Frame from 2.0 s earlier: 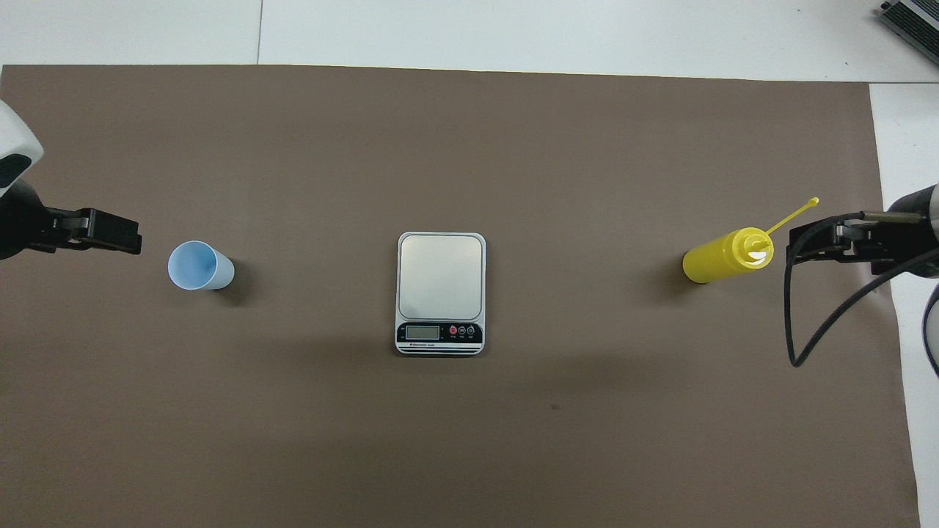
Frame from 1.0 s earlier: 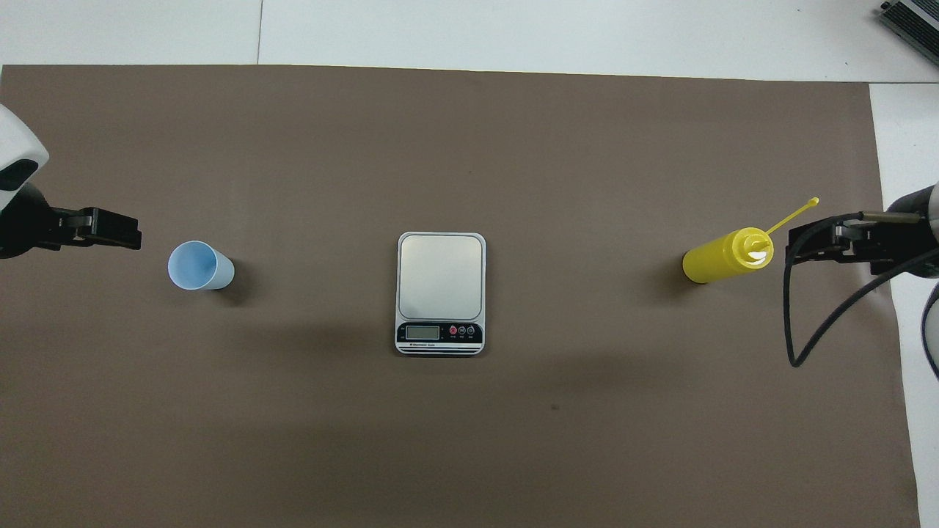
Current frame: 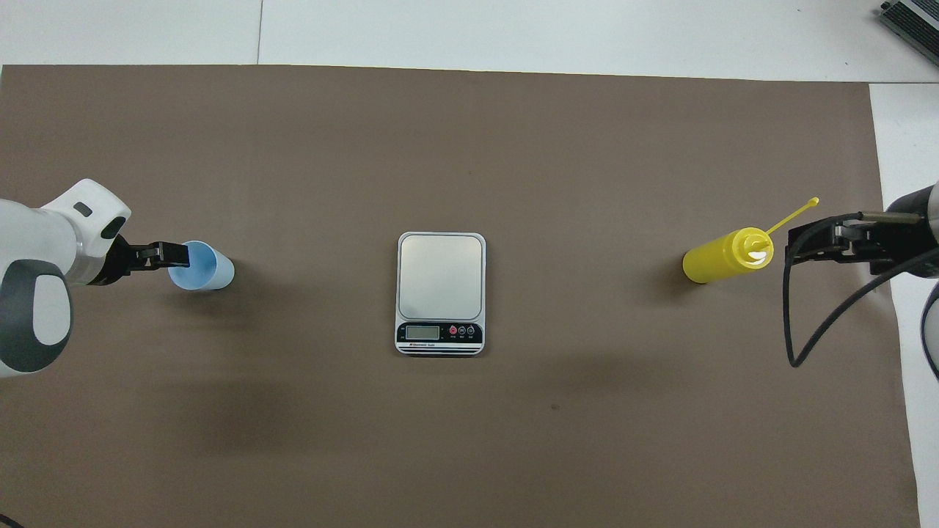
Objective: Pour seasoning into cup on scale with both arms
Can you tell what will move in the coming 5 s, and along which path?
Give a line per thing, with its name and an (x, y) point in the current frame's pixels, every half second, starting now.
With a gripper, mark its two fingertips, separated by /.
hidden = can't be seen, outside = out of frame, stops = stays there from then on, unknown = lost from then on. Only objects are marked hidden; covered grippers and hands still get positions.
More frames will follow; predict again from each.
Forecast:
light blue cup: (201, 265) (201, 265) (200, 265) (185, 244) (186, 210) (280, 208) (393, 243) (433, 256) (440, 252) stops
robot's left gripper: (179, 258)/(123, 266) (193, 265)/(140, 274) (191, 269)/(168, 273) (173, 259)/(172, 260) (147, 212)/(144, 212) (261, 213)/(259, 213) (373, 246)/(371, 247) (413, 261)/(411, 261) (415, 254)/(413, 254) (417, 251)/(415, 251) (426, 245)/(391, 248)

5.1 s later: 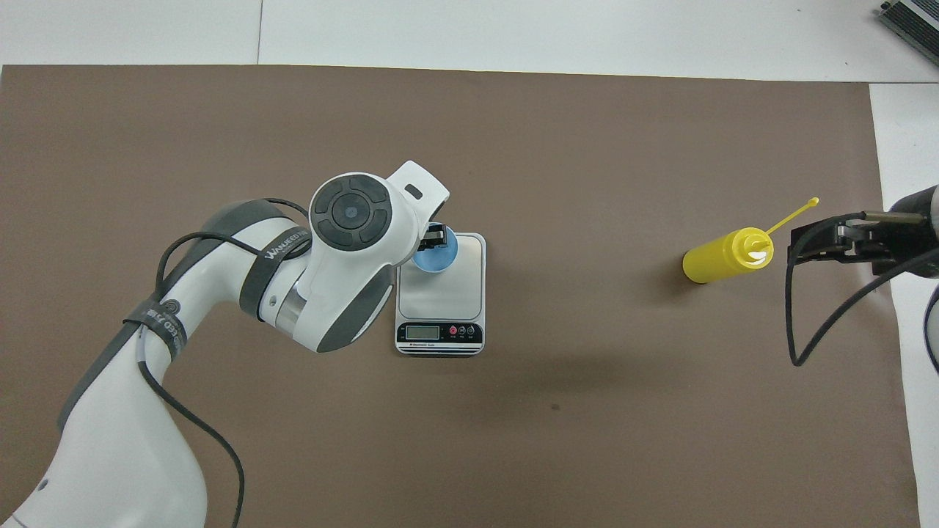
yellow squeeze bottle: (729, 255) (729, 255) (729, 255) (729, 255) (729, 255) (729, 255) (729, 255) (729, 255) (729, 255) (728, 253) (716, 234)
robot's left gripper: (424, 240)/(379, 244) (334, 213)/(271, 218) (236, 211)/(168, 209) (158, 223)/(84, 218) (122, 238)/(41, 233) (112, 241)/(27, 235) stops
robot's right gripper: (874, 265)/(794, 255) (890, 253)/(810, 238) (937, 210)/(868, 172) outside/(898, 129) (893, 185)/(852, 144) (836, 223)/(801, 179) (791, 248)/(764, 202) (759, 264)/(740, 214) (741, 272)/(726, 221) (725, 276)/(713, 231) (712, 255)/(706, 221)

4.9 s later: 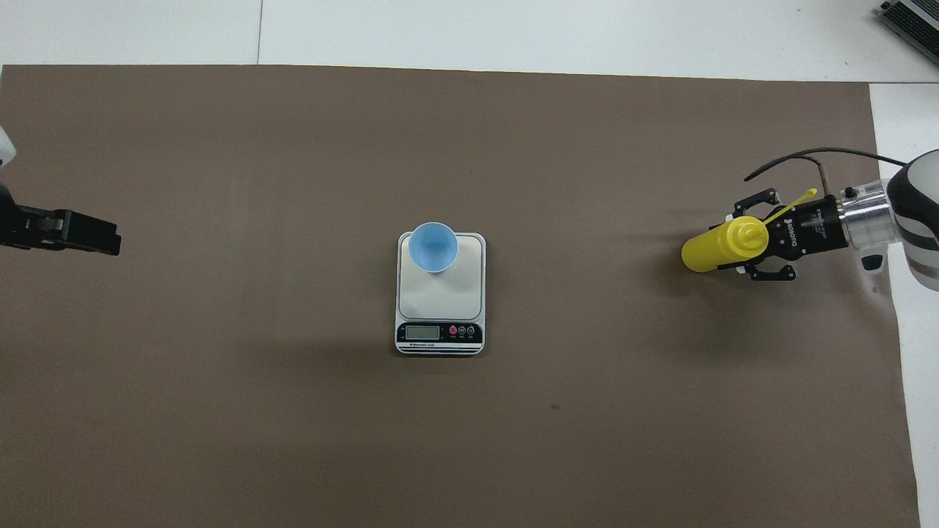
yellow squeeze bottle: (726, 243) (675, 198) (604, 191) (550, 183) (520, 170) (517, 159) (505, 151) (489, 160) (482, 179) (484, 180) (488, 171)
robot's right gripper: (718, 263)/(710, 229) (664, 216)/(662, 187) (613, 212)/(610, 183) (578, 187)/(572, 157) (533, 185)/(523, 155) (534, 174)/(521, 145) (515, 161)/(497, 134) (498, 168)/(474, 146) (500, 181)/(472, 165) (502, 181)/(474, 165) (501, 173)/(472, 156)

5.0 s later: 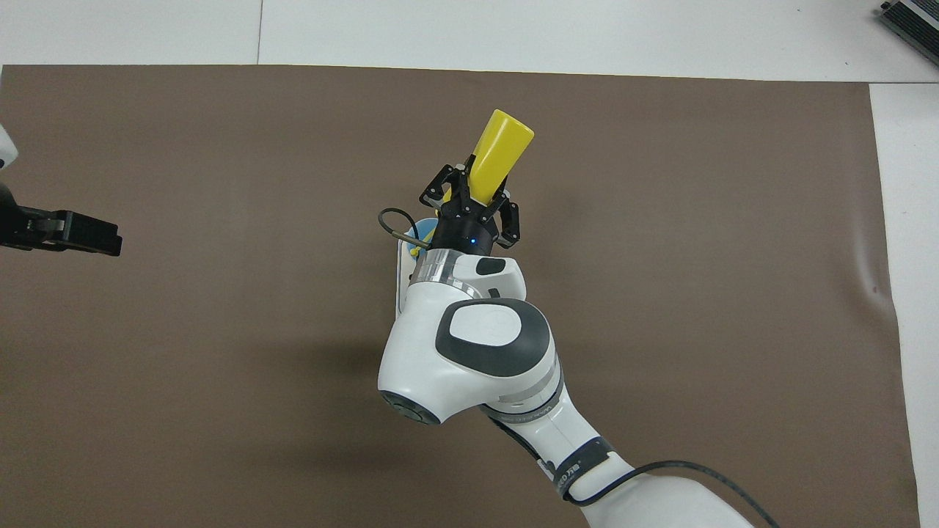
yellow squeeze bottle: (486, 173) (519, 140) (585, 138) (612, 146) (642, 157) (660, 171) (710, 230) (719, 263) stops
robot's right gripper: (500, 174)/(472, 157) (527, 150)/(504, 126) (589, 152)/(584, 118) (614, 165)/(624, 132) (647, 185)/(657, 154) (678, 209)/(685, 179) (699, 251)/(701, 222) (707, 280)/(707, 251) (722, 296)/(722, 242) (773, 292)/(769, 236) (847, 262)/(835, 204)

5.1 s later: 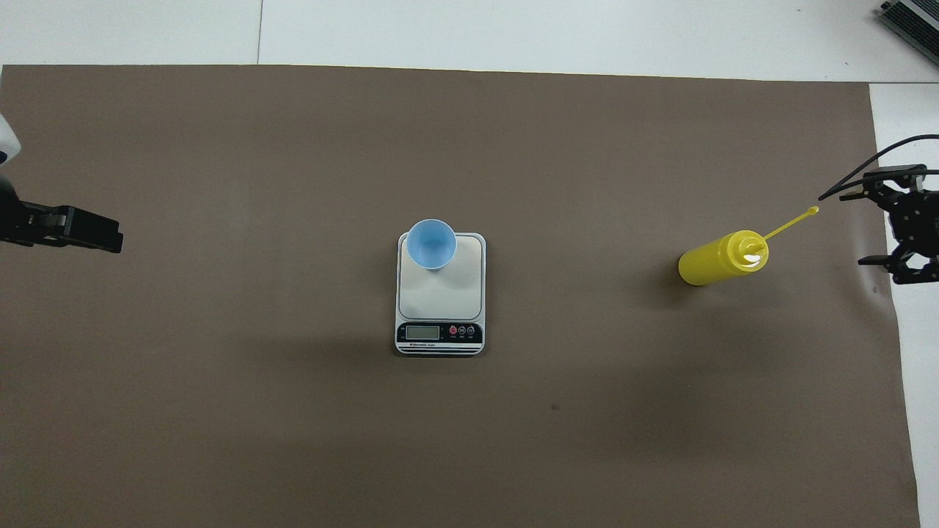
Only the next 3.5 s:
robot's right gripper: (864, 257)/(847, 198) (864, 256)/(815, 212) (817, 250)/(745, 234) (870, 237)/(787, 224) (858, 253)/(776, 244) (841, 261)/(762, 252) stops

